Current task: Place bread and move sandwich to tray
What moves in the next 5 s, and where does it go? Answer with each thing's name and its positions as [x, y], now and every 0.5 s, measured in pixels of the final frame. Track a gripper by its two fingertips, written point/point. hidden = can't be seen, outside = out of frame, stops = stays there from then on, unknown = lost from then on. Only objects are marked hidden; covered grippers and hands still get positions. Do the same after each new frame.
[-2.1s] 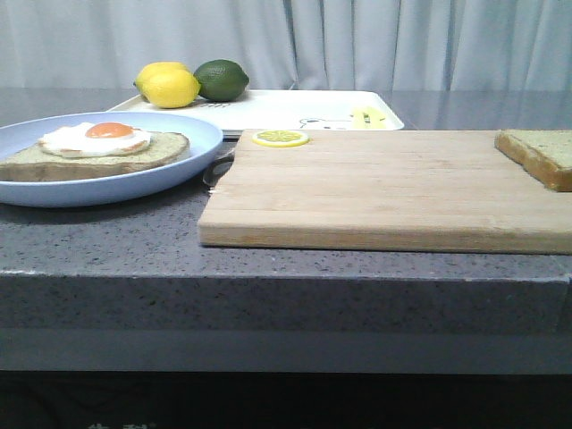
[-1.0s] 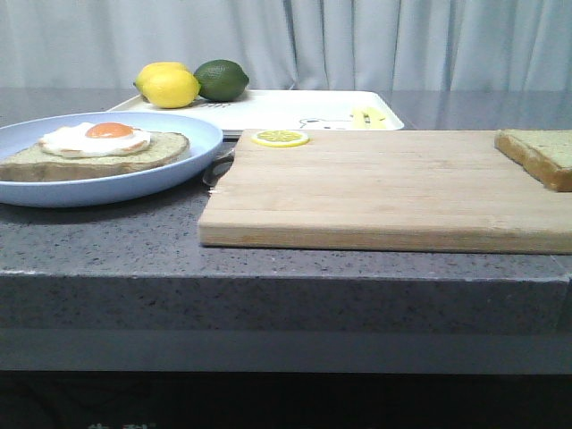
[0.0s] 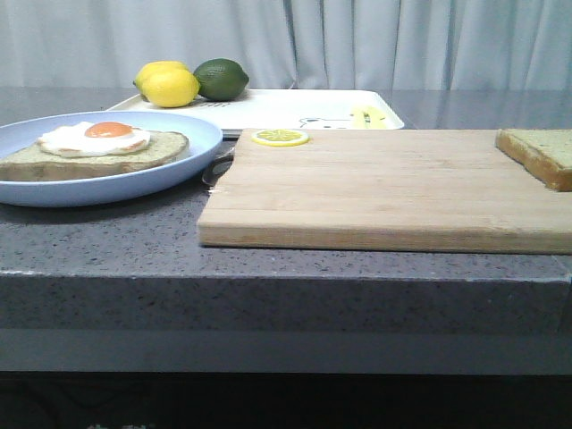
plain bread slice: [552, 158] [552, 158] [552, 158] [552, 158] [552, 158] [552, 158] [552, 158] [543, 157] [536, 120] hidden hidden

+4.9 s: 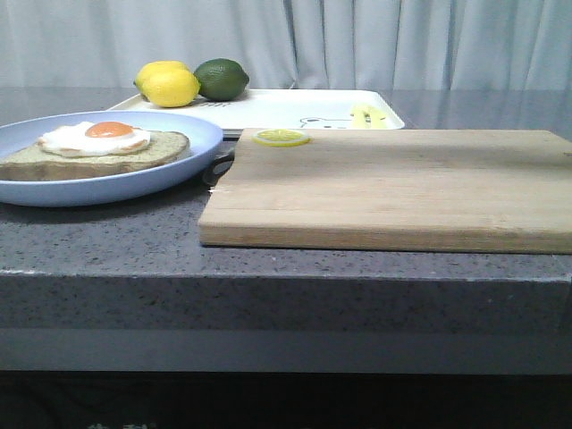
plain bread slice: hidden hidden [89, 113] [93, 118] [97, 121] stops
right gripper: outside outside [172, 84]/[184, 93] [183, 72]/[201, 101] [259, 66]/[266, 78] [345, 49]/[350, 60] outside outside outside outside outside

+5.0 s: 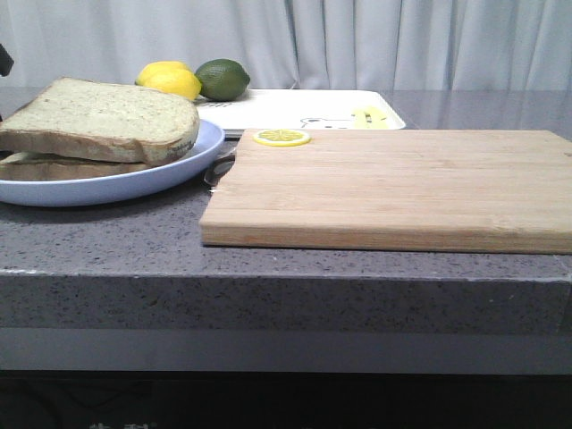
plain bread slice: [100, 121] [107, 109] [124, 90] [180, 40] [227, 17] [231, 38] [235, 58] [240, 69] [249, 77] [253, 79] [255, 80]
light blue plate: [96, 159] [105, 150] [124, 131] [176, 72] [221, 44] [223, 68] [227, 86] [230, 95] [235, 101] [242, 106] [243, 106]
egg-topped bread slice: [92, 158] [96, 147] [110, 126] [168, 69] [216, 45] [221, 70] [225, 89] [229, 97] [235, 101] [242, 105] [243, 105]
left gripper: [7, 130]/[0, 163] [17, 120]/[10, 142] [38, 102]/[31, 115] [100, 57]/[93, 67] [155, 40]/[147, 49] [161, 65]/[152, 73] [166, 82]/[157, 89] [170, 83]/[160, 93] [173, 76]/[159, 91] [156, 62]/[138, 78] [116, 39]/[107, 49]

